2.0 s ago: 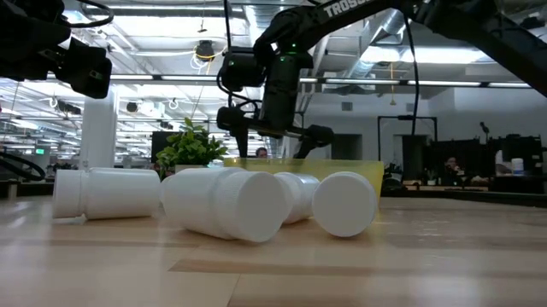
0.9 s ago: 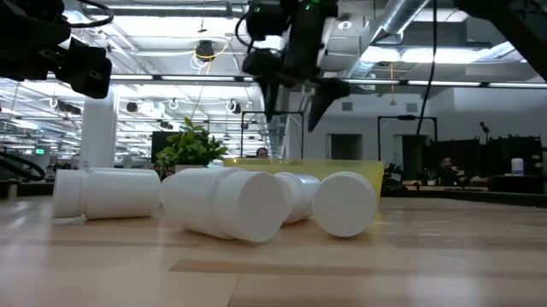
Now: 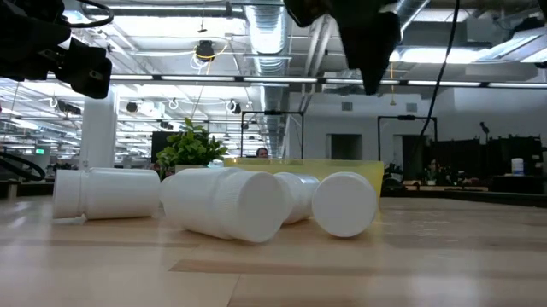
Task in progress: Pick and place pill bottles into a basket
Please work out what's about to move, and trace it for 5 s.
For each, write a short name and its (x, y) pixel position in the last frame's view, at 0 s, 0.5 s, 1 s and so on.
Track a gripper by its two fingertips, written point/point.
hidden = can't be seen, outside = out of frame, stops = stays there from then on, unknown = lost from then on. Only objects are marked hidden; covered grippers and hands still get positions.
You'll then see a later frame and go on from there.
white pill bottle: (344, 204) (344, 204) (344, 204) (344, 204) (344, 204) (344, 204) (343, 204) (341, 205) (343, 205) (351, 203) (359, 201)
robot's right gripper: (356, 70)/(369, 94) (379, 84)/(378, 116) (371, 75)/(369, 111) (368, 99)/(367, 127) (369, 141)/(367, 158) (363, 138)/(361, 157) (366, 162)/(362, 173) (368, 190)/(362, 198) (359, 202)/(358, 206) (351, 200)/(354, 206) (343, 201)/(353, 204)

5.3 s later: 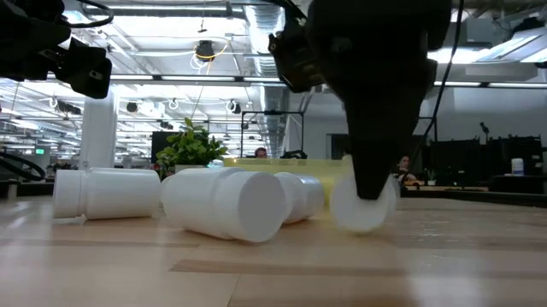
white pill bottle: (364, 200) (336, 165) (309, 131) (284, 107) (275, 122) (271, 148) (269, 172) hidden hidden hidden hidden
robot's right gripper: (369, 198)/(374, 197) (363, 132)/(370, 143) (307, 86)/(326, 104) (271, 100)/(298, 113) (257, 111)/(291, 123) (253, 143)/(288, 154) (250, 169)/(287, 179) (249, 172)/(287, 181) (256, 168)/(299, 176) (271, 117)/(303, 126) (278, 87)/(304, 105)

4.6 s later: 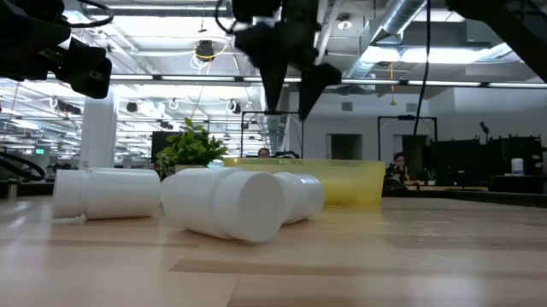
robot's right gripper: (275, 110)/(302, 120) (280, 81)/(307, 102) (291, 76)/(317, 106) (291, 96)/(317, 125) (298, 98)/(312, 125) (281, 108)/(319, 126) (266, 104)/(307, 126) (270, 128)/(311, 144) (276, 153)/(313, 167) (275, 153)/(311, 168) (274, 155)/(308, 167)

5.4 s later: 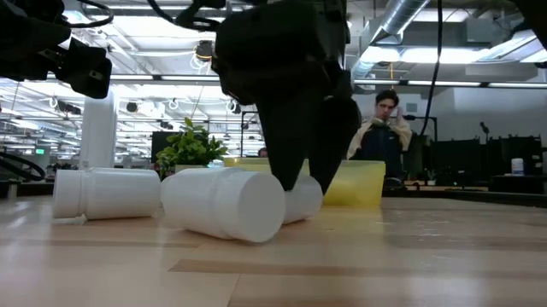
white pill bottle: (287, 199) (289, 199) (292, 199) (318, 192) (300, 169) (282, 147) (263, 125) (265, 152) (267, 179) (268, 186) (269, 189)
robot's right gripper: (289, 186)/(319, 192) (271, 185)/(307, 194) (283, 188)/(312, 193) (312, 183)/(336, 185) (300, 130)/(324, 140) (261, 102)/(293, 116) (246, 113)/(281, 125) (245, 145)/(281, 154) (245, 165)/(283, 173) (244, 165)/(286, 174) (259, 125)/(301, 134)

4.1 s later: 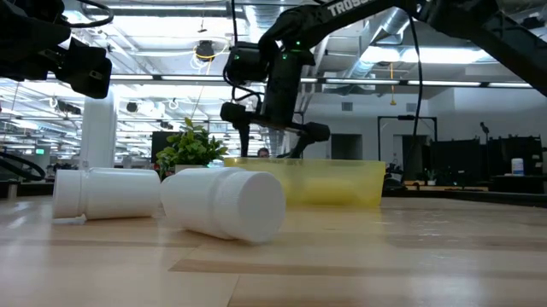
robot's right gripper: (246, 166)/(284, 174) (243, 165)/(287, 174) (265, 104)/(305, 115) (299, 3)/(320, 26) outside outside outside/(416, 11) (492, 21)/(450, 44) (490, 74)/(451, 91) (481, 75)/(445, 93) (482, 75)/(445, 93)

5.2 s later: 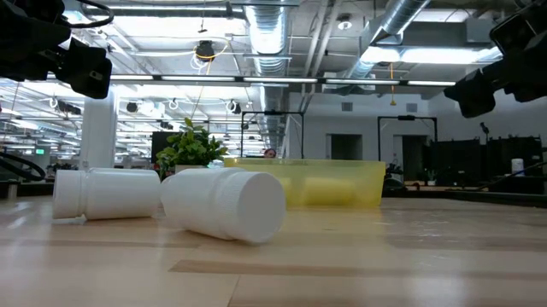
robot's left gripper: (101, 50)/(69, 33) (101, 50)/(69, 33) (101, 50)/(69, 33) (101, 50)/(69, 33) (101, 51)/(69, 33) (106, 46)/(77, 25) outside (162, 14)/outside (159, 28)/(151, 6) (187, 48)/(184, 31) (176, 69)/(187, 52)

